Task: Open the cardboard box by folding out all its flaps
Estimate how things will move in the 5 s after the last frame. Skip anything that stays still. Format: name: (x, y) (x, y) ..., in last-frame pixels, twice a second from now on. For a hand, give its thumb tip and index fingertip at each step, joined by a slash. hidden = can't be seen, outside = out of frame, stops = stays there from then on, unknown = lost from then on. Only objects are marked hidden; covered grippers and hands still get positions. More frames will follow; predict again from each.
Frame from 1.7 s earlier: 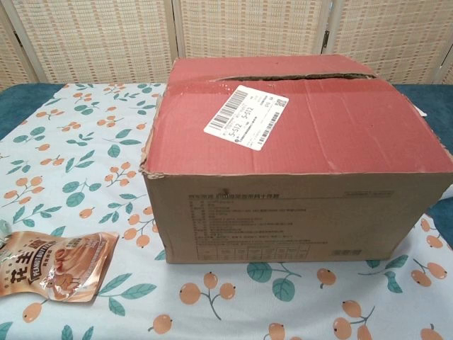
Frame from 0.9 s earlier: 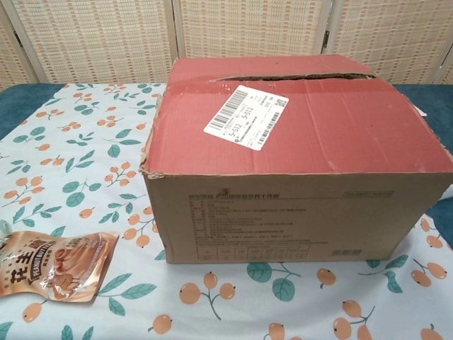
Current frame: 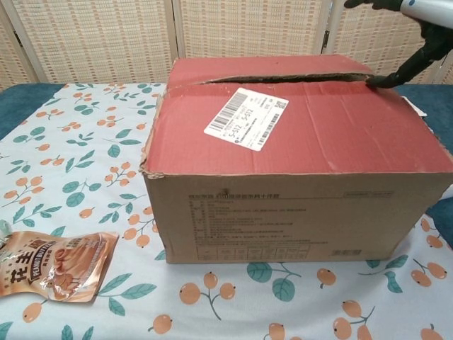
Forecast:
cardboard box with red flaps: (289, 157) (289, 152) (289, 148) (289, 149) (289, 157) (289, 157) (289, 157) (289, 157) (292, 151) (291, 154) (290, 171)
right robot hand: (367, 82)/(345, 5) (343, 53)/(328, 2) (326, 32)/(315, 0) outside outside (369, 20)/(359, 9) (384, 48)/(355, 32) (382, 59)/(340, 48) (402, 34)/(352, 29) outside outside

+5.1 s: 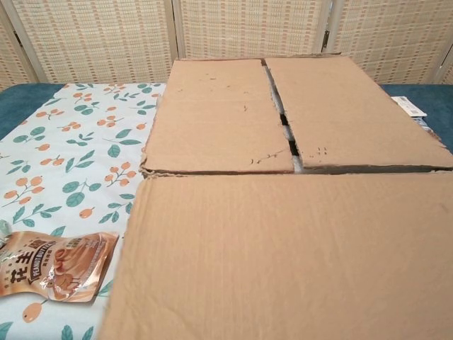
cardboard box with red flaps: (292, 188) (294, 186) (294, 186) (294, 186) (294, 186) (303, 186) (311, 186) (314, 186) (314, 186) (319, 185) (327, 180)
right robot hand: outside outside (285, 15)/(323, 40) (268, 42)/(295, 63) (240, 74)/(253, 93) (248, 80)/(259, 97) (266, 79)/(283, 96) (274, 77)/(294, 95) (270, 79)/(290, 97) (284, 79)/(301, 97) (322, 45)/(334, 68)

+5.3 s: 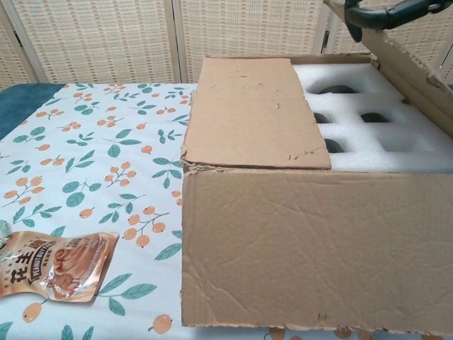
left robot hand: outside outside outside outside (34, 26)/(94, 64) (184, 27)/(214, 75) (277, 40)/(297, 83) (308, 59)/(318, 98) (306, 71)/(310, 107) (301, 66)/(305, 97) (289, 38)/(297, 63)

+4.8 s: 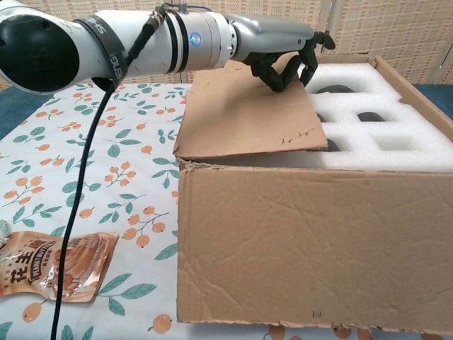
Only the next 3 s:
cardboard box with red flaps: (326, 181) (326, 175) (319, 173) (316, 171) (303, 176) (309, 178) (311, 178)
left robot hand: (298, 57)/(302, 87) (276, 10)/(290, 27) outside outside outside outside outside

